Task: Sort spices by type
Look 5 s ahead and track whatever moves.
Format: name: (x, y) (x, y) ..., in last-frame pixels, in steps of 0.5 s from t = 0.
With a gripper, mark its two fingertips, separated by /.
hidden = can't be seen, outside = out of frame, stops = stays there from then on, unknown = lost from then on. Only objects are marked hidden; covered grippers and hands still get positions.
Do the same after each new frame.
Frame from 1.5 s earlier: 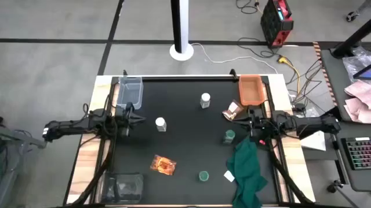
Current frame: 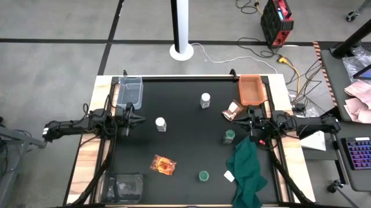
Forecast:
robot's left gripper: (146, 120)/(146, 120) (146, 120)/(146, 120) (146, 120)/(146, 120) (141, 112)/(141, 113) (133, 96)/(133, 96) (140, 92)/(140, 92) (143, 93)/(143, 93) (150, 92)/(150, 92) (146, 83)/(146, 83) (142, 82)/(142, 82) (143, 82)/(143, 82)
robot's right gripper: (232, 123)/(232, 122) (232, 123)/(232, 122) (232, 123)/(232, 122) (239, 98)/(239, 98) (231, 82)/(232, 82) (220, 74)/(220, 73) (221, 84)/(222, 83) (213, 89)/(214, 88) (208, 94)/(214, 92) (199, 99)/(210, 94) (201, 101)/(208, 98)

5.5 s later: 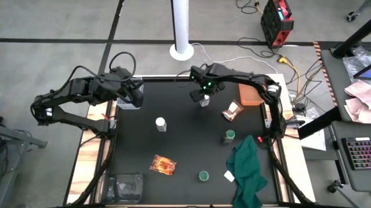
white-capped spice bottle: (205, 99) (224, 72) (248, 70) (248, 75) (248, 77) (246, 79) stops
robot's right gripper: (202, 98)/(208, 95) (221, 70)/(227, 69) (245, 68)/(251, 68) (245, 72)/(252, 72) (245, 74)/(252, 74) (243, 76)/(249, 75) (243, 76)/(249, 75) (242, 78)/(248, 77) (241, 78)/(250, 77) (245, 67)/(255, 65) (235, 55)/(243, 53)

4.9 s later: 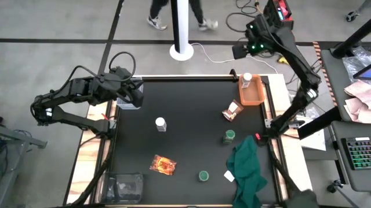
orange spice packet: (163, 165) (163, 165) (163, 165) (163, 165) (163, 165) (163, 165) (163, 165) (164, 166) (165, 167) (168, 169) (157, 161)
robot's left gripper: (143, 82)/(143, 82) (153, 94)/(153, 94) (151, 117)/(151, 117) (146, 152)/(146, 152) (146, 156)/(146, 156) (152, 157)/(152, 157) (162, 161)/(162, 163) (153, 157)/(158, 161) (157, 162)/(162, 166) (158, 162)/(158, 162) (148, 153)/(148, 153)
robot's right gripper: (239, 54)/(248, 52) (219, 80)/(225, 75) (219, 97)/(224, 91) (216, 95)/(221, 89) (214, 93)/(219, 88) (213, 88)/(219, 82) (212, 83)/(219, 77) (210, 82)/(217, 75) (210, 81)/(217, 73) stops

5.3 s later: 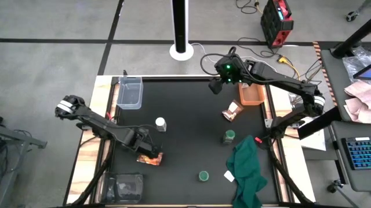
orange spice packet: (150, 157) (151, 157) (152, 158) (150, 150) (145, 137) (141, 124) (133, 106) (126, 88) (126, 87) (128, 90) (130, 94)
robot's left gripper: (143, 151)/(146, 152) (140, 153)/(149, 155) (144, 155)/(149, 156) (147, 153)/(148, 153) (144, 149)/(144, 149) (138, 121)/(138, 121) (123, 81)/(123, 81) (122, 78)/(122, 78) (123, 81)/(123, 81) (127, 86)/(127, 86) (128, 86)/(129, 88)

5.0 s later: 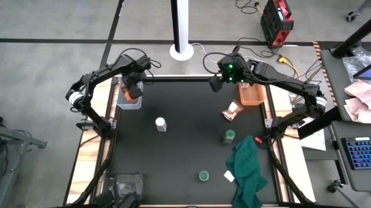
robot's left gripper: (128, 86)/(129, 88) (131, 82)/(133, 85) (141, 99)/(143, 101) (146, 112)/(148, 115) (152, 117)/(154, 120) (156, 119)/(157, 125) (160, 118)/(160, 124) (163, 115)/(163, 121) (165, 114)/(166, 120) stops
robot's right gripper: (210, 78)/(218, 71) (210, 78)/(218, 71) (203, 71)/(210, 66) (203, 72)/(209, 68) (204, 75)/(211, 70) (209, 78)/(216, 73) (215, 88)/(222, 84) (226, 115)/(235, 113) (228, 132)/(240, 129) (226, 137)/(238, 134) (225, 138)/(232, 137)

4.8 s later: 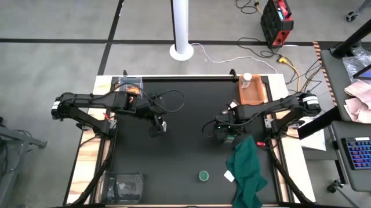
green-capped spice jar: (229, 137) (219, 132) (182, 110) hidden hidden (169, 98) (169, 94) (170, 95) (179, 99) stops
robot's left gripper: (165, 114)/(166, 120) (168, 113)/(169, 119) (175, 105)/(178, 116) (175, 103)/(179, 115) (174, 105)/(177, 112) (168, 97)/(170, 106) (170, 93)/(171, 102) (169, 91)/(171, 104) (168, 82)/(172, 98) (177, 84)/(181, 98) (182, 90)/(185, 100)
robot's right gripper: (224, 138)/(234, 136) (218, 132)/(224, 130) (189, 109)/(194, 106) (179, 109)/(183, 106) (178, 108)/(183, 104) (183, 97)/(184, 84) (167, 99)/(166, 84) (168, 98)/(167, 89) (176, 103)/(176, 94) stops

